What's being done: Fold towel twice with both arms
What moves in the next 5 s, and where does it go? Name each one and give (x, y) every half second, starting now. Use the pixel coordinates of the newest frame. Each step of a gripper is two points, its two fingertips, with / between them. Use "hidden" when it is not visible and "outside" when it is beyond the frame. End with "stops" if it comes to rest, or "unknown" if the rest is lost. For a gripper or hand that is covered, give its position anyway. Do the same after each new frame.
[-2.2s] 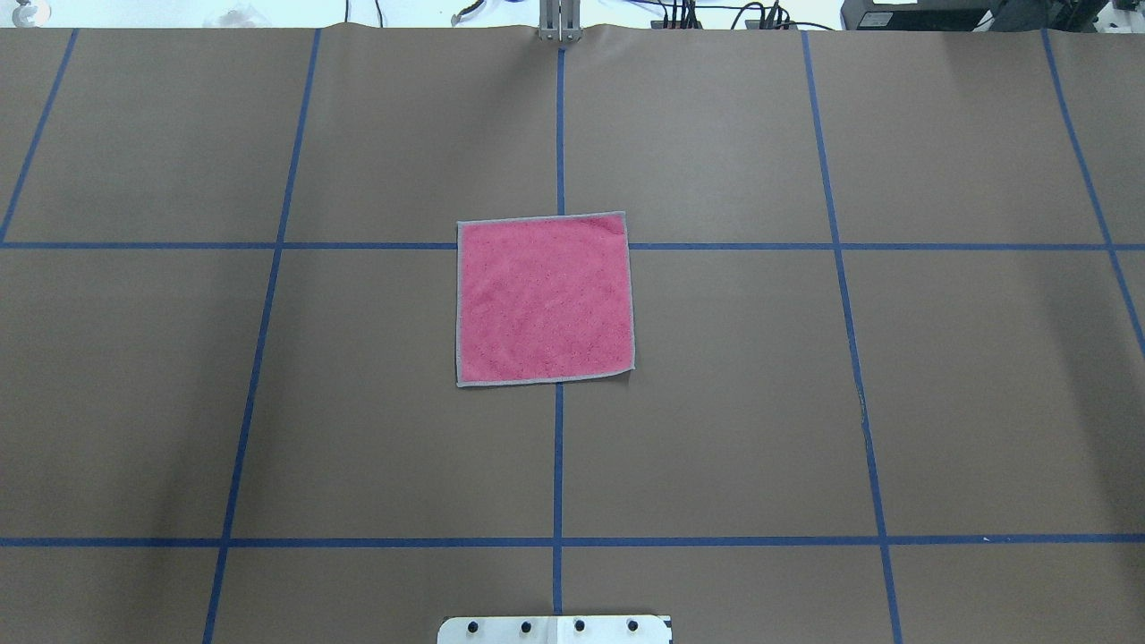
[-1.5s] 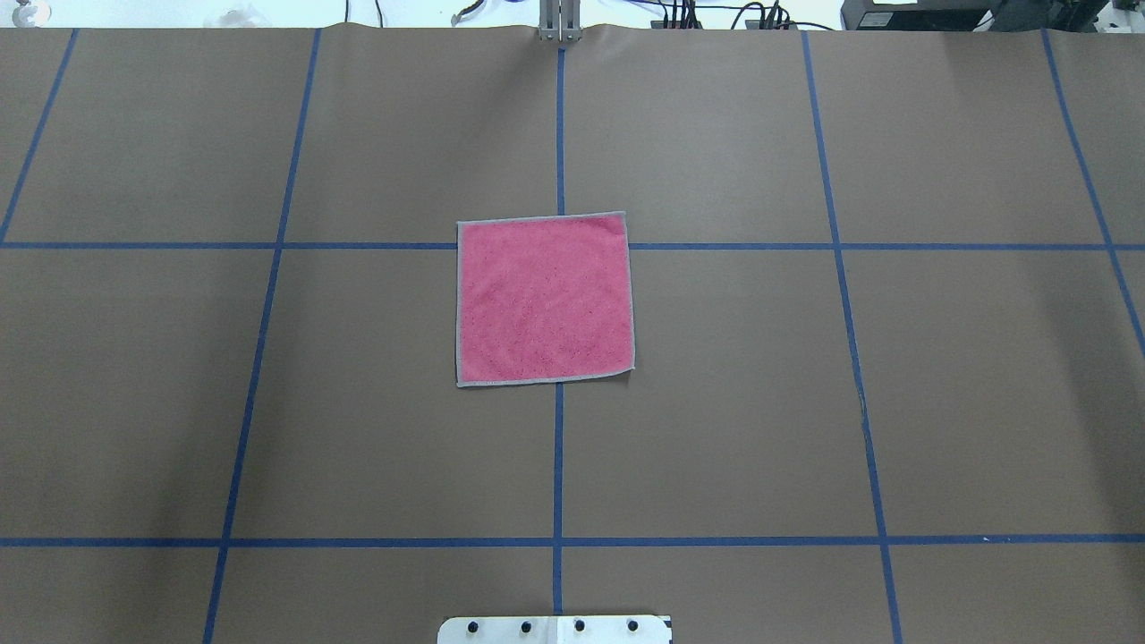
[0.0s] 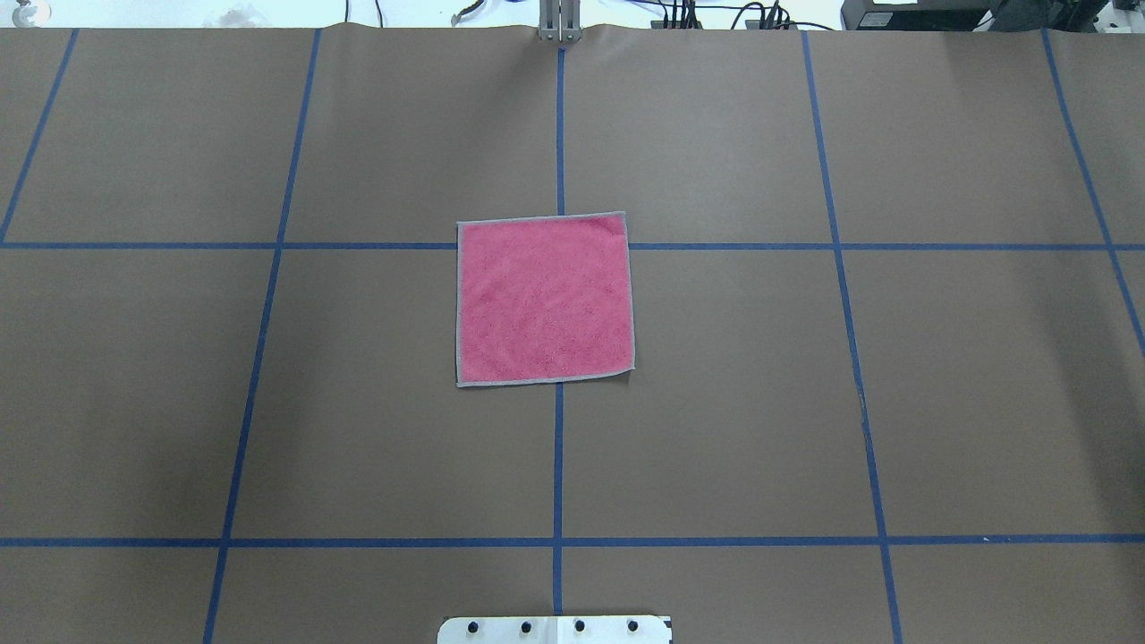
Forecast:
robot's left gripper: outside outside (36, 218)/(94, 221) (151, 231)/(212, 221) (263, 265)/(325, 247) (322, 300)/(384, 279) (329, 307)/(390, 286) (330, 308)/(391, 287) (330, 308)/(392, 287) (331, 309)/(392, 288) (350, 326)/(411, 303)
robot's right gripper: outside outside (984, 241)/(1045, 260) (824, 258)/(884, 287) (706, 306)/(763, 343) (627, 329)/(679, 373) (611, 335)/(644, 370) (614, 349)/(641, 380) (618, 357)/(636, 378) (626, 365)/(626, 365) (625, 347)/(625, 347)

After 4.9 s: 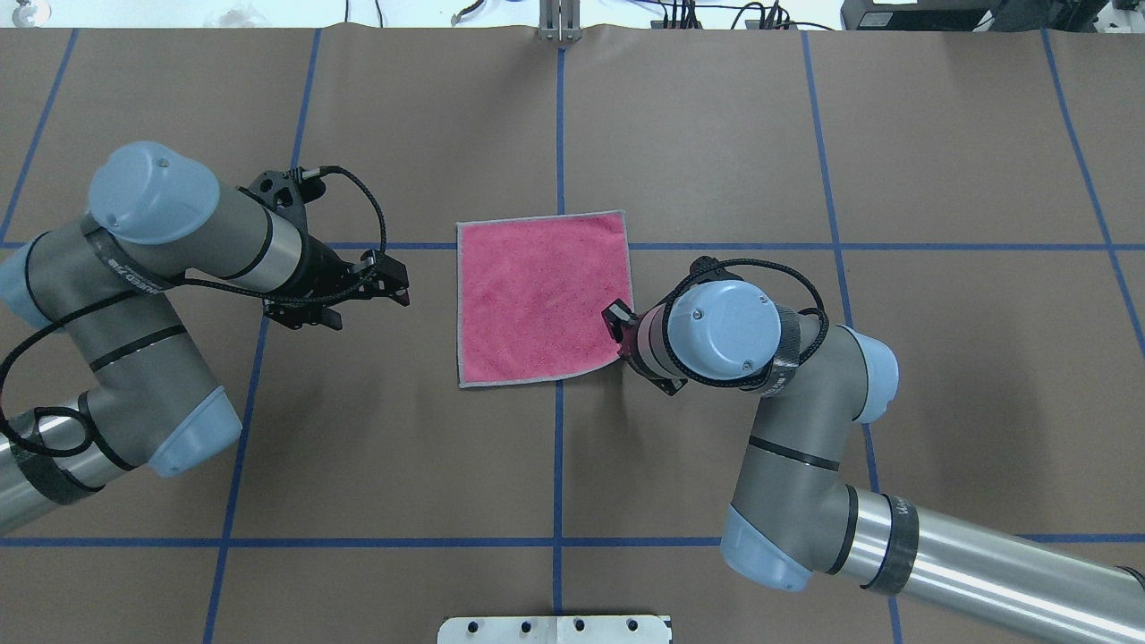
robot's left gripper: (344, 323)/(406, 301) (383, 347)/(441, 317) (398, 354)/(448, 311) (424, 355)/(469, 305) (451, 367)/(489, 314) (460, 373)/(494, 318) (468, 383)/(500, 326) (486, 395)/(513, 336) (499, 394)/(524, 334) (508, 393)/(531, 332) (513, 395)/(535, 333)
robot's right gripper: (625, 351)/(625, 351) (622, 334)/(622, 334) (623, 325)/(623, 325) (627, 315)/(627, 315) (628, 310)/(628, 310) (632, 299)/(632, 299) (627, 293)/(627, 294) (628, 284)/(629, 284) (634, 272)/(635, 272) stops

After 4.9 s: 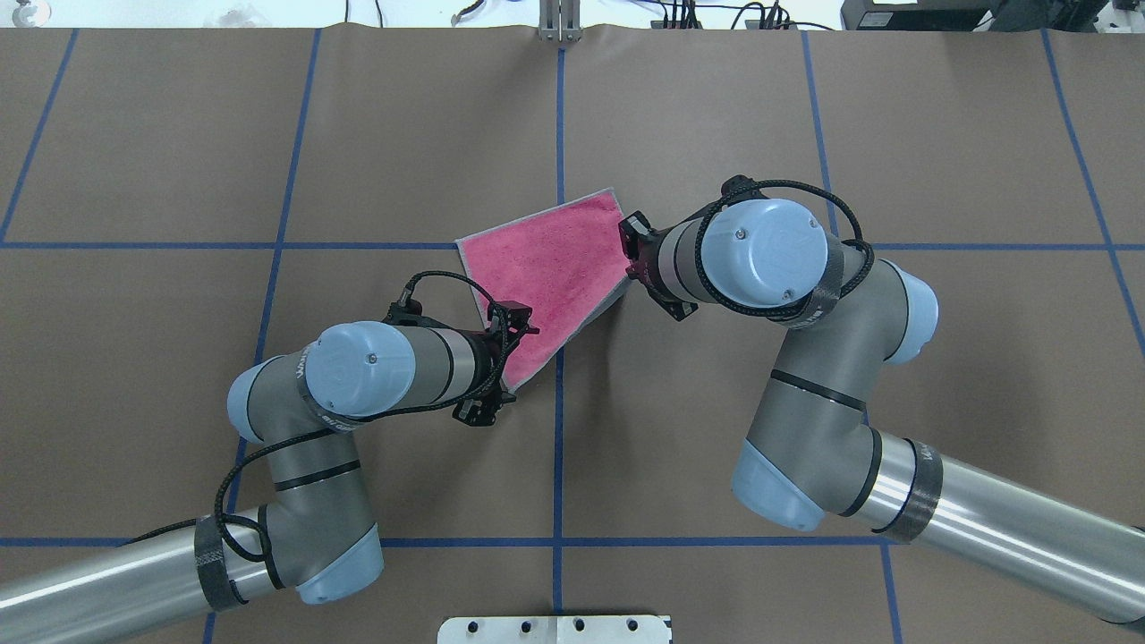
robot's left gripper: (512, 394)/(534, 332) (518, 401)/(540, 340) (520, 402)/(542, 341) (520, 396)/(540, 340) (519, 387)/(537, 336) (515, 378)/(532, 333) (510, 381)/(528, 335) (513, 382)/(529, 341) (516, 373)/(526, 350) (514, 376)/(524, 353) (517, 382)/(526, 361)

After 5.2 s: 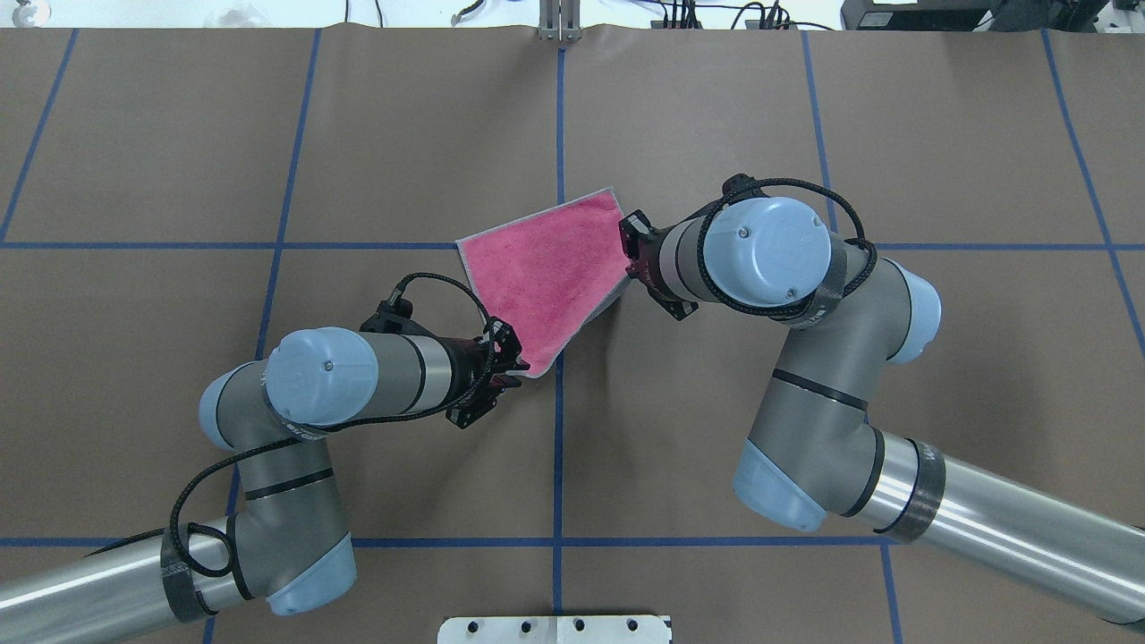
pink and gray towel: (546, 281) (546, 281) (546, 281) (549, 290) (552, 301) (556, 313) (557, 309) (558, 301) (558, 291) stops
robot's left gripper: (517, 382)/(526, 363) (517, 376)/(521, 368) (511, 381)/(511, 381) (511, 379)/(511, 379) (506, 369)/(506, 369) (493, 359)/(493, 358) (487, 347)/(487, 347) (476, 321)/(477, 321) (480, 300)/(481, 299) (484, 282)/(484, 282) (484, 273)/(484, 272)
robot's right gripper: (634, 269)/(634, 269) (634, 269)/(634, 270) (637, 271)/(637, 271) (637, 283)/(637, 284) (627, 335)/(628, 335) (616, 372)/(616, 372) (623, 371)/(624, 371) (632, 346)/(632, 346) (639, 326)/(639, 326) (648, 307)/(648, 307) (645, 289)/(646, 289)

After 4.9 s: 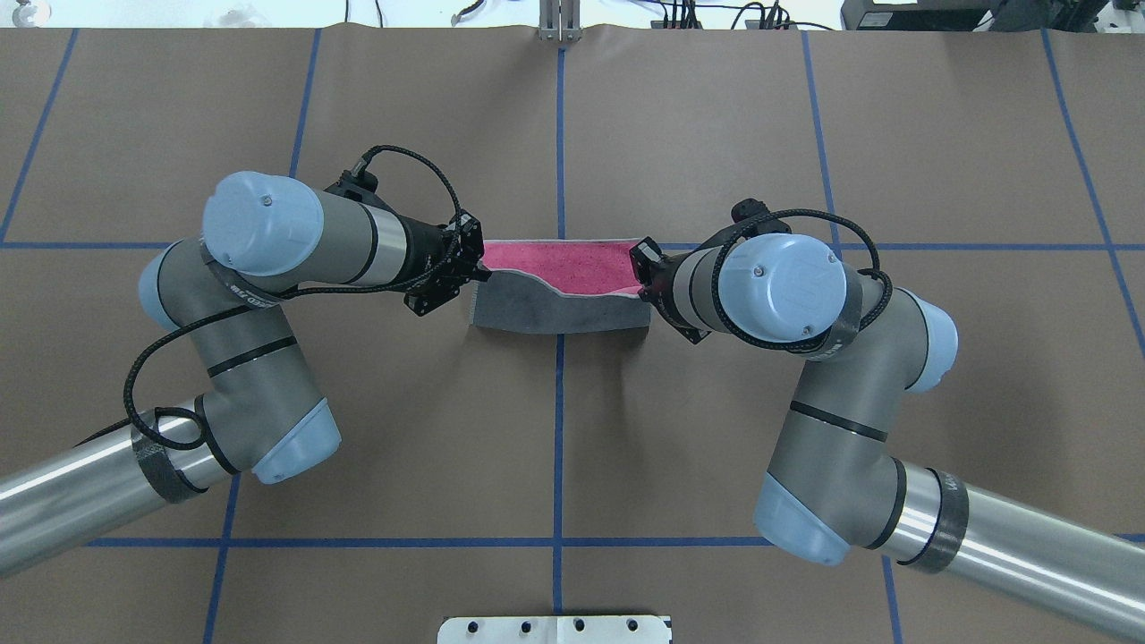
robot's left gripper: (485, 274)/(485, 273) (482, 270)/(482, 270) (487, 268)/(487, 268) (486, 264)/(486, 264) (478, 256)/(479, 255) (479, 248)/(479, 248) (478, 240)/(479, 240) (478, 240)/(479, 239) (477, 239)/(478, 238) (465, 239)/(486, 199) (463, 247)/(495, 191)
robot's right gripper: (646, 292)/(646, 292) (651, 283)/(651, 284) (654, 284)/(655, 284) (653, 279)/(653, 279) (648, 266)/(648, 266) (648, 263)/(648, 263) (648, 257)/(648, 257) (641, 255)/(641, 255) (641, 253)/(641, 254) (648, 224)/(664, 247) (647, 195)/(691, 243)

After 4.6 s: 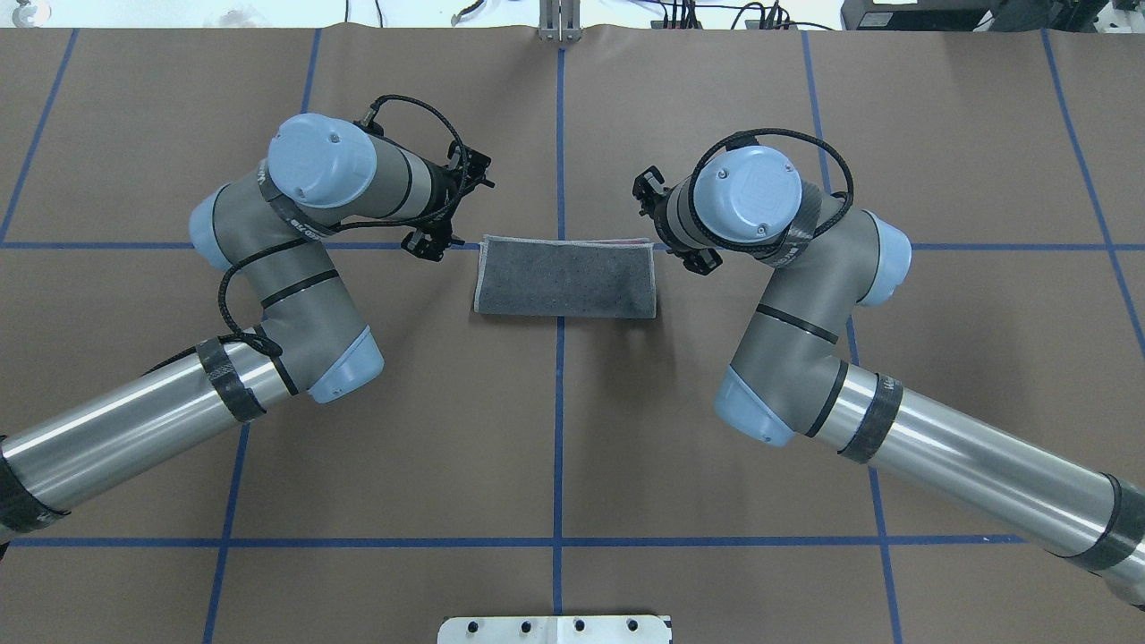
pink and gray towel: (565, 279) (565, 279) (565, 279) (565, 279) (565, 279) (566, 279) (567, 279) (568, 279) (569, 279) (557, 282) (518, 291)
robot's left gripper: (462, 237)/(488, 189) (462, 256)/(498, 202) (443, 283)/(487, 236) (447, 314)/(492, 270) (458, 324)/(497, 288) (473, 315)/(489, 300) (472, 316)/(488, 301) (476, 313)/(489, 301) (480, 310)/(487, 303) (480, 302)/(481, 302) (432, 312)/(432, 312)
robot's right gripper: (647, 212)/(672, 245) (653, 196)/(700, 241) (715, 199)/(771, 230) (809, 192)/(871, 207) (874, 177)/(938, 183) (882, 175)/(947, 179) stops

